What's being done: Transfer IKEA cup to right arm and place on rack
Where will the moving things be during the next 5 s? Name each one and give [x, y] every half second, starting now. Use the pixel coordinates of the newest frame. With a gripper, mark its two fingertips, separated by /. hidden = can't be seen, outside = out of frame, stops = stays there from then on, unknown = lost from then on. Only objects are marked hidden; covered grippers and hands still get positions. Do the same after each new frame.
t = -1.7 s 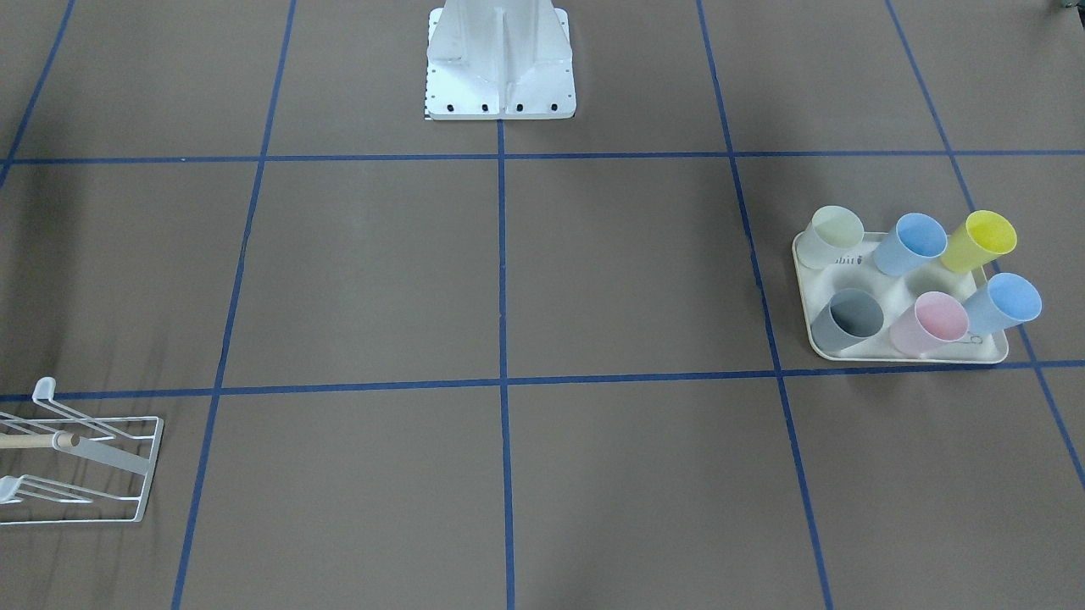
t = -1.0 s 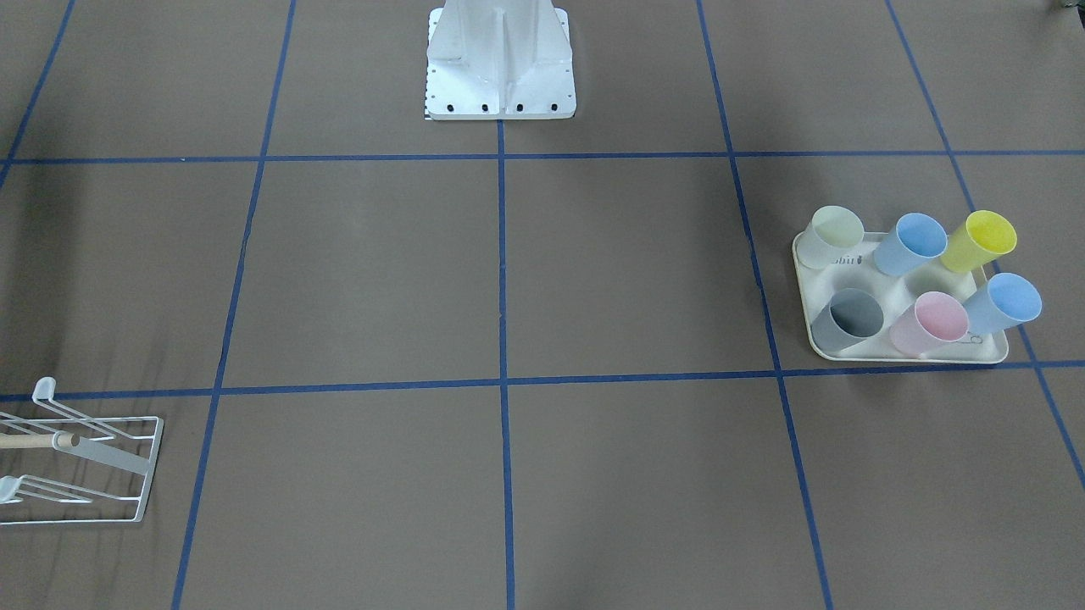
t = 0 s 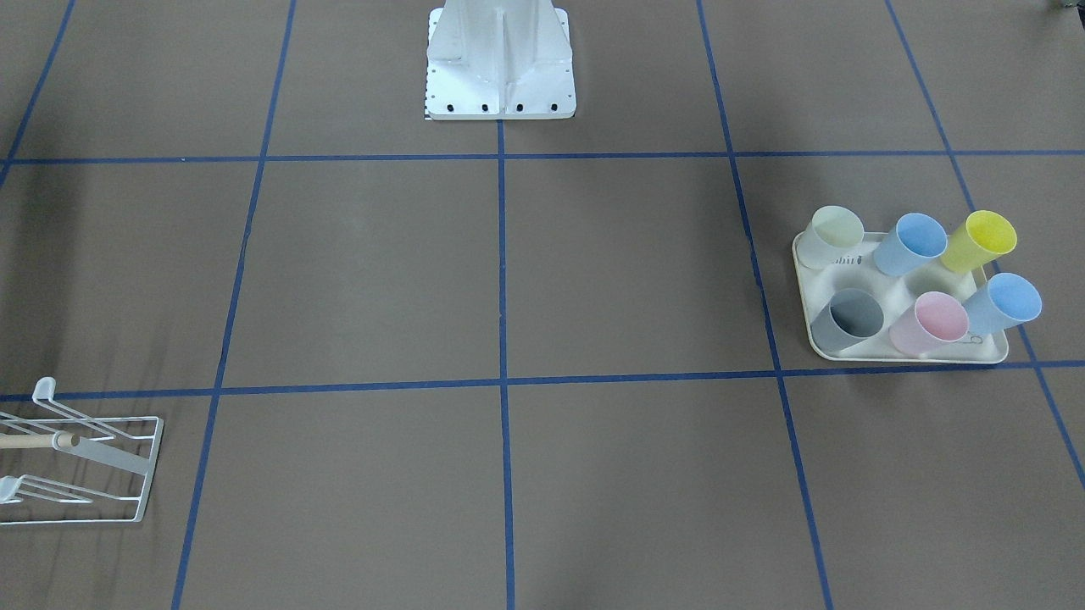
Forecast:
robot's left gripper: outside outside outside outside/[1064, 182] outside/[1030, 176] [1068, 200]/[1011, 191] [1062, 228]/[1007, 219] [1049, 235]/[995, 226] [1034, 243]/[988, 234] [1009, 247]/[998, 245] [1002, 238]/[1000, 237]

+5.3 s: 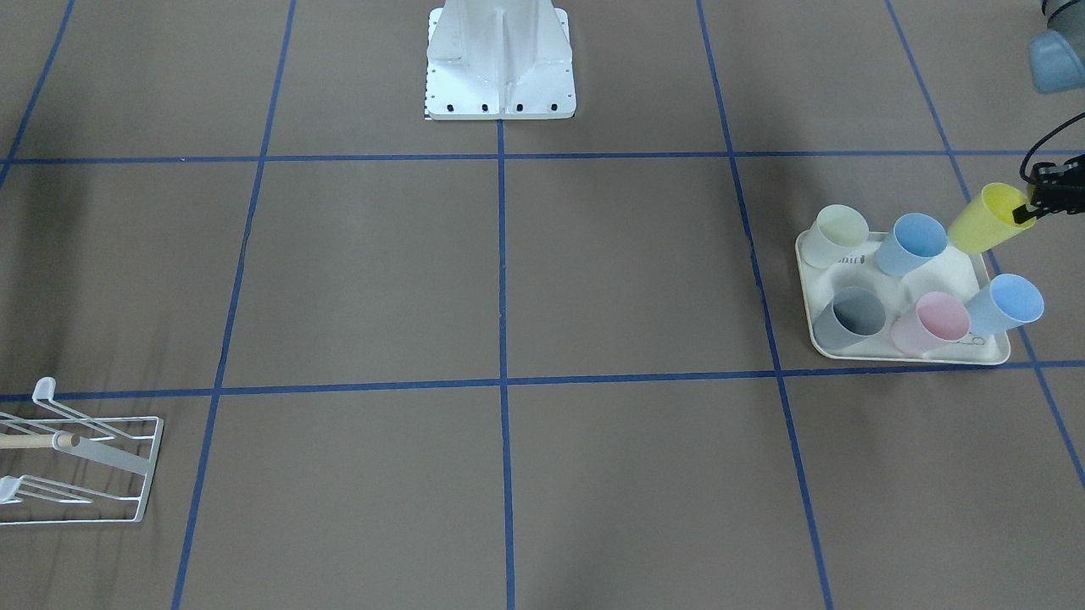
yellow cup: [990, 219] [969, 222] [947, 225] [883, 228] [770, 229] [657, 230] [609, 211] [566, 190] [532, 163] [511, 127] [489, 91]
robot's left gripper: [1015, 223]/[1013, 223] [1041, 200]/[1039, 200] [1020, 214]/[1018, 213] [887, 228]/[885, 228] [768, 226]/[766, 226] [684, 225]/[682, 225] [622, 214]/[621, 214] [577, 201]/[576, 200] [554, 164]/[553, 163] [519, 128]/[519, 127] [499, 83]/[499, 83]
robot's right gripper: outside outside outside outside [20, 267]/outside [87, 264]/[35, 283] [161, 237]/[119, 259] [238, 185]/[209, 219] [321, 120]/[307, 168] [364, 66]/[366, 124] [387, 35]/[393, 100]

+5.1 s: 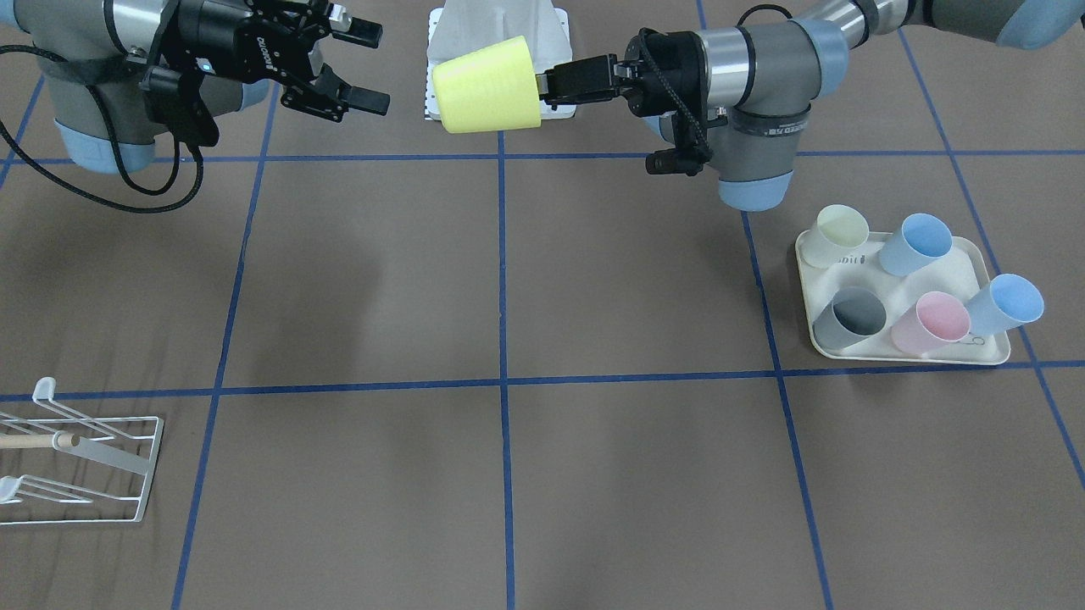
yellow cup: [487, 86] [474, 69] [462, 51] [450, 34] [444, 29] [441, 27] [440, 25] [432, 26] [388, 50] [247, 181] [135, 271]
robot's left gripper: [497, 79]/[497, 79] [486, 52]/[487, 51] [478, 40]/[478, 39] [468, 33]/[469, 32] [462, 30]/[462, 29] [459, 32]/[460, 31] [464, 40]/[470, 34] [518, 64]/[538, 53] [605, 133]/[632, 118] [663, 231]/[657, 210] [723, 284]/[695, 261]
robot's right gripper: [390, 31]/[396, 97] [403, 17]/[409, 86] [415, 7]/[420, 78] [424, 3]/[428, 74] [427, 5]/[432, 71] [434, 8]/[437, 61] [433, 6]/[437, 58] [418, 10]/[424, 61] [357, 58]/[364, 107] [240, 185]/[229, 227] [96, 276]/[69, 305]

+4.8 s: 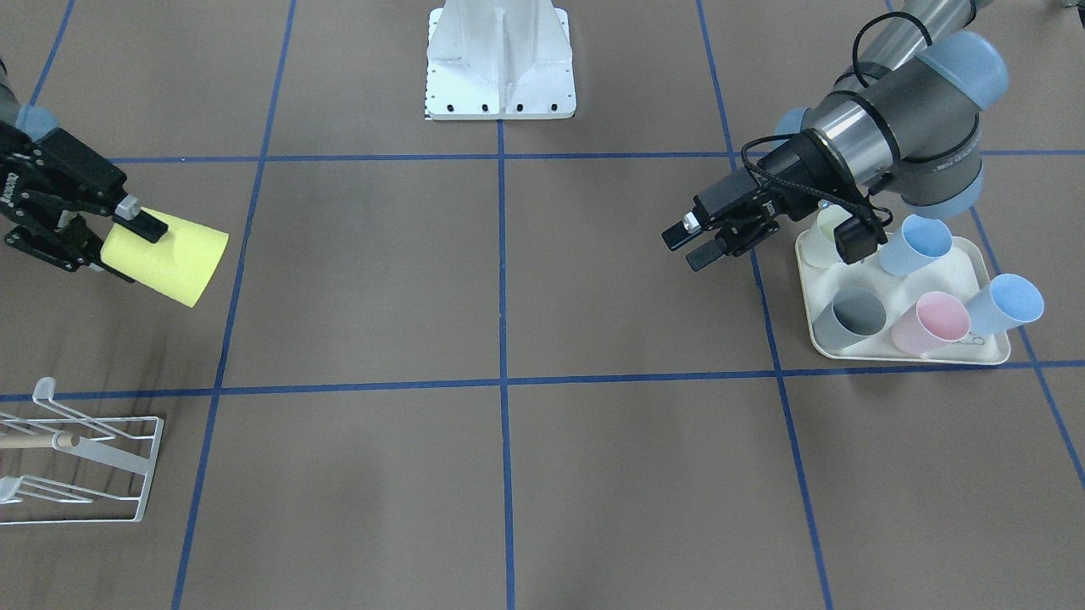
yellow cup: [166, 256] [93, 291] [22, 326] [23, 337] [24, 348] [32, 365] [39, 382] [60, 401] stops
robot's left gripper: [686, 264]/[665, 243] [755, 301]/[721, 279] [767, 309]/[730, 288] [768, 309]/[731, 287] [769, 309]/[733, 287] [769, 308]/[733, 287] [769, 309]/[733, 288] [781, 312]/[743, 292] [884, 330]/[837, 311] [1016, 311]/[956, 295] [1066, 297]/[1001, 281]
robot's right gripper: [158, 241]/[137, 276] [36, 309]/outside [16, 320]/outside [35, 329]/outside [26, 350]/outside [30, 371]/outside [48, 383]/outside [61, 389]/outside [63, 378]/outside [62, 340]/outside [69, 329]/outside

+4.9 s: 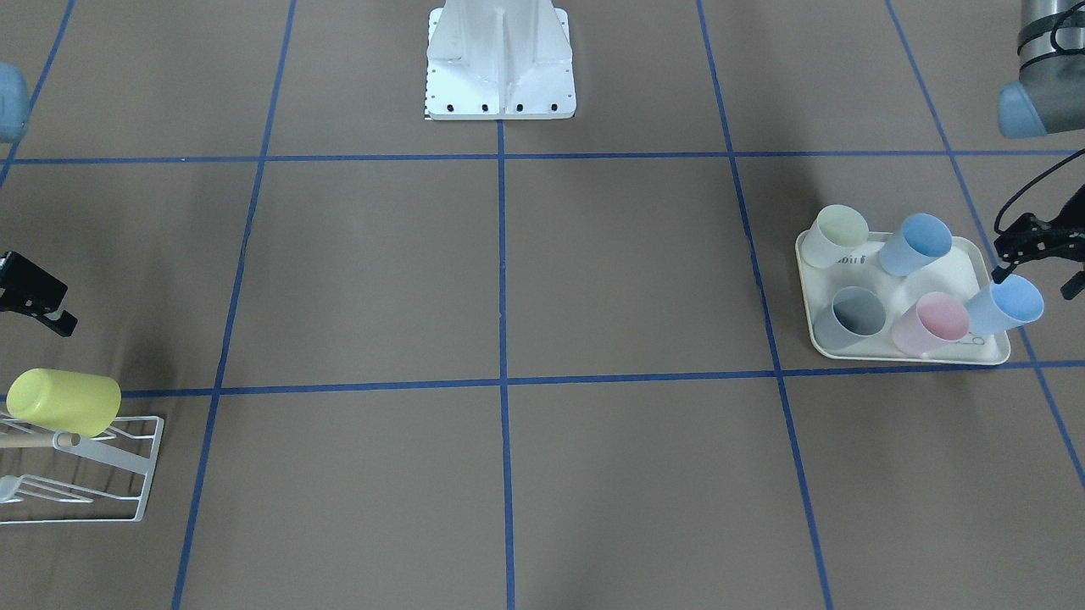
light blue cup: [1005, 303] [1005, 303] [1005, 303] [1004, 302] [1001, 300] [999, 298] [982, 278] [965, 255] [874, 237] [705, 212] [617, 159]
robot's left gripper: [1055, 299]/[991, 283] outside/[1030, 284] [1081, 313]/[1024, 302] [1072, 310]/[1024, 303] [1048, 309]/[1019, 305] [1023, 304]/[1021, 303] [1080, 290]/[1078, 289] [1058, 253]/[1057, 253] [909, 238]/[907, 238] [708, 223]/[707, 222] [564, 162]/[563, 162]
robot's right gripper: [67, 330]/outside [75, 323]/outside [77, 322]/outside [77, 323]/[0, 334] [77, 323]/outside [81, 322]/[4, 333] [100, 316]/[25, 325] [161, 293]/[102, 304] [217, 240]/[180, 260] [270, 174]/[247, 207] [323, 111]/[309, 154]

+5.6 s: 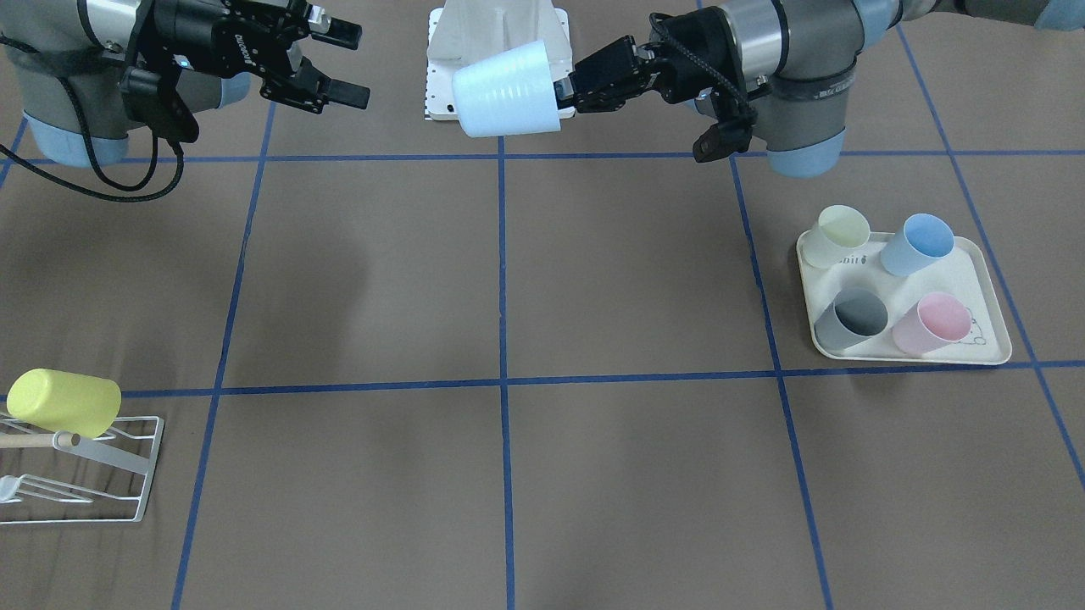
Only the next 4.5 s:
light blue cup: [507, 91] [480, 59] [455, 38] [440, 29] [435, 25] [430, 22] [429, 19] [325, 85] [196, 167] [67, 249]
robot's left gripper: [528, 97]/[528, 96] [498, 67]/[499, 66] [469, 45]/[469, 44] [457, 37]/[457, 36] [454, 33]/[454, 32] [453, 30]/[454, 30] [457, 43]/[461, 30] [514, 92]/[528, 67] [566, 134]/[586, 104] [628, 208]/[638, 177]
robot's right gripper: [368, 30]/[376, 88] [389, 4]/[401, 65] outside/[413, 59] outside/[422, 53] outside/[427, 52] [419, 4]/[427, 54] [419, 4]/[426, 48] [369, 34]/[379, 78] [237, 134]/[239, 177] [33, 249]/[18, 283]

